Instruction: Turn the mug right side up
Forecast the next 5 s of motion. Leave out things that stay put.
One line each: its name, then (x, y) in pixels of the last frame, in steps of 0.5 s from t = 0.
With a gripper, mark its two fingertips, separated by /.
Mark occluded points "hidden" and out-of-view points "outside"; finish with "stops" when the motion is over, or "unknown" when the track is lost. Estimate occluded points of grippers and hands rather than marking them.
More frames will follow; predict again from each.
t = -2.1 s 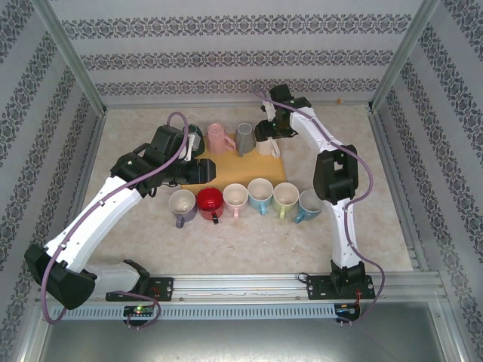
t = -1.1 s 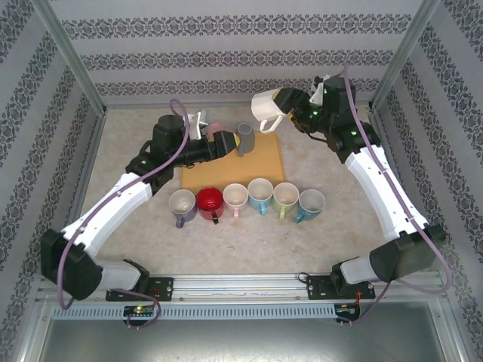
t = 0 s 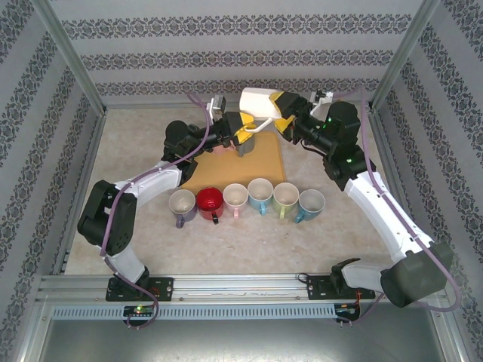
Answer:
white mug: (260, 104) (259, 103) (258, 106) (245, 155) (230, 197) (210, 219) (199, 232) stops
robot's left gripper: (255, 126)/(252, 119) (256, 122)/(254, 117) (256, 125)/(256, 123) (244, 148)/(246, 148) (213, 218)/(216, 221) (196, 246)/(200, 249) (186, 251)/(190, 253) (186, 250)/(190, 251) (188, 247)/(199, 251) (189, 245)/(204, 250) (182, 215)/(202, 218)
robot's right gripper: (273, 99)/(274, 114) (271, 100)/(271, 115) (273, 103)/(272, 117) (300, 104)/(311, 122) (279, 131)/(302, 141) (274, 131)/(298, 138) (273, 133)/(298, 140) (273, 138)/(297, 145) stops

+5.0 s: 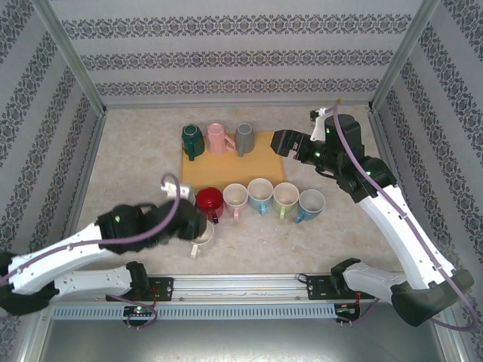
dark green mug: (193, 141) (193, 141) (193, 141) (193, 141) (193, 141) (193, 141) (193, 144) (195, 153) (199, 161) (200, 162) (209, 137)
robot's left gripper: (183, 217)/(202, 220) (183, 150)/(203, 148) (180, 127)/(201, 126) (176, 130)/(197, 129) (181, 133)/(200, 131) (183, 133)/(199, 131) (182, 132)/(197, 130) (185, 150)/(200, 149) (189, 154)/(209, 154) (192, 157)/(211, 158) (193, 135)/(213, 133)
robot's right gripper: (275, 138)/(298, 145) (271, 144)/(295, 150) (272, 157)/(297, 162) (273, 159)/(298, 165) (272, 161)/(297, 167) (272, 162)/(296, 168) (272, 160)/(296, 166) (273, 162)/(296, 169) (272, 164)/(296, 170) (271, 164)/(294, 171) (269, 150)/(292, 156)

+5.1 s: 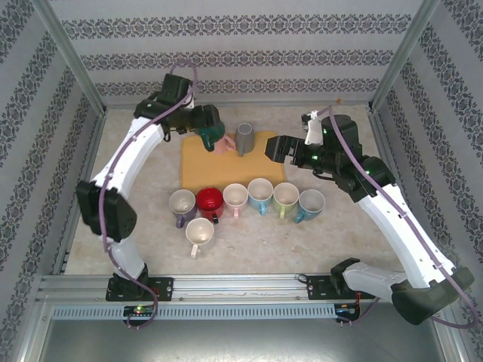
dark green mug: (211, 130) (224, 120) (238, 110) (245, 107) (245, 114) (242, 158) (239, 211) (237, 238) (234, 238) (230, 238) (228, 237)
robot's left gripper: (196, 125)/(215, 120) (236, 110)/(242, 98) (239, 109)/(238, 96) (240, 109)/(237, 97) (242, 110)/(237, 97) (200, 126)/(211, 113) (173, 156)/(196, 144) (172, 163)/(195, 151) (173, 165)/(197, 154) stops
robot's right gripper: (266, 146)/(289, 151) (253, 137)/(263, 144) (257, 124)/(259, 131) (253, 126)/(254, 129) (252, 127)/(252, 128) (250, 175)/(253, 173) (244, 243)/(247, 239) (248, 255)/(251, 252) (241, 252)/(244, 249) (241, 251)/(244, 248) (234, 253)/(245, 242)

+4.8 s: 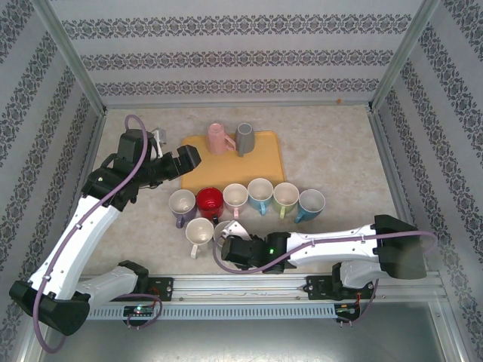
tall pink mug: (218, 139) (218, 139) (218, 139) (218, 139) (218, 139) (218, 139) (217, 139) (213, 139) (212, 133) (222, 107) (236, 112)
robot's left gripper: (174, 168)/(198, 158) (177, 170)/(202, 160) (186, 154)/(213, 144) (202, 131)/(221, 111) (198, 141)/(211, 119) (207, 141)/(219, 120) (210, 148)/(222, 128) (210, 149)/(220, 133) (202, 140)/(215, 124) (217, 112)/(224, 93) (232, 117)/(232, 99)
robot's right gripper: (237, 251)/(241, 247) (232, 252)/(250, 236) (251, 222)/(272, 209) (252, 199)/(274, 189) (261, 205)/(282, 195) (266, 210)/(286, 201) (267, 211)/(288, 202) (268, 208)/(288, 200) (265, 194)/(286, 185) (259, 171)/(280, 161) (282, 136)/(296, 141)

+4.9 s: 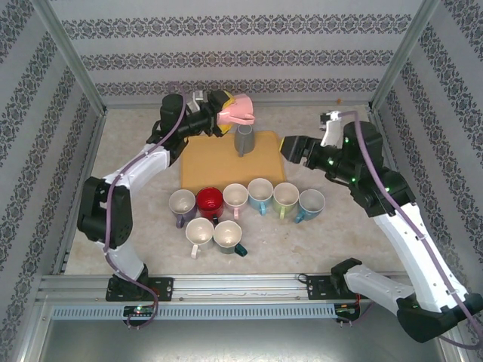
tall pink mug: (235, 112) (237, 112) (239, 112) (243, 112) (250, 111) (266, 135) (272, 197) (270, 223) (265, 234) (260, 235) (257, 235)
robot's left gripper: (233, 118)/(234, 99) (242, 123)/(239, 107) (243, 119)/(238, 103) (243, 119)/(238, 105) (244, 121)/(238, 104) (227, 133)/(230, 115) (208, 151)/(223, 135) (204, 154)/(221, 139) (204, 158)/(220, 144) (203, 161)/(220, 146) (199, 163)/(217, 148)
robot's right gripper: (281, 142)/(297, 145) (262, 122)/(268, 134) (250, 124)/(252, 134) (249, 126)/(249, 129) (260, 124)/(260, 126) (274, 150)/(276, 151) (284, 213)/(287, 210) (280, 242)/(283, 239) (277, 249)/(280, 246) (267, 248)/(269, 246) (261, 250)/(274, 240)

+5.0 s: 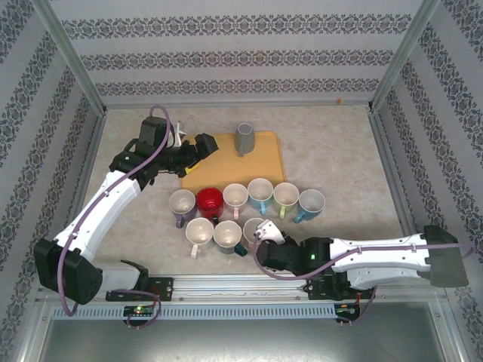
grey mug: (244, 139) (244, 139) (244, 139) (244, 139) (244, 139) (244, 139) (240, 133) (236, 127) (228, 107) stops
robot's left gripper: (199, 163)/(217, 148) (202, 149)/(227, 141) (220, 130)/(247, 132) (229, 128)/(254, 133) (232, 138)/(254, 142) (234, 137)/(251, 140) (228, 110)/(248, 112) (224, 127)/(234, 117) (229, 105)/(228, 96) stops
robot's right gripper: (261, 250)/(274, 240) (266, 247)/(287, 229) (264, 209)/(288, 196) (276, 206)/(301, 194) (284, 210)/(308, 199) (283, 211)/(308, 200) (278, 191)/(304, 180) (270, 155)/(293, 150) (257, 130)/(268, 136) (230, 116)/(236, 124) (226, 119)/(226, 119)

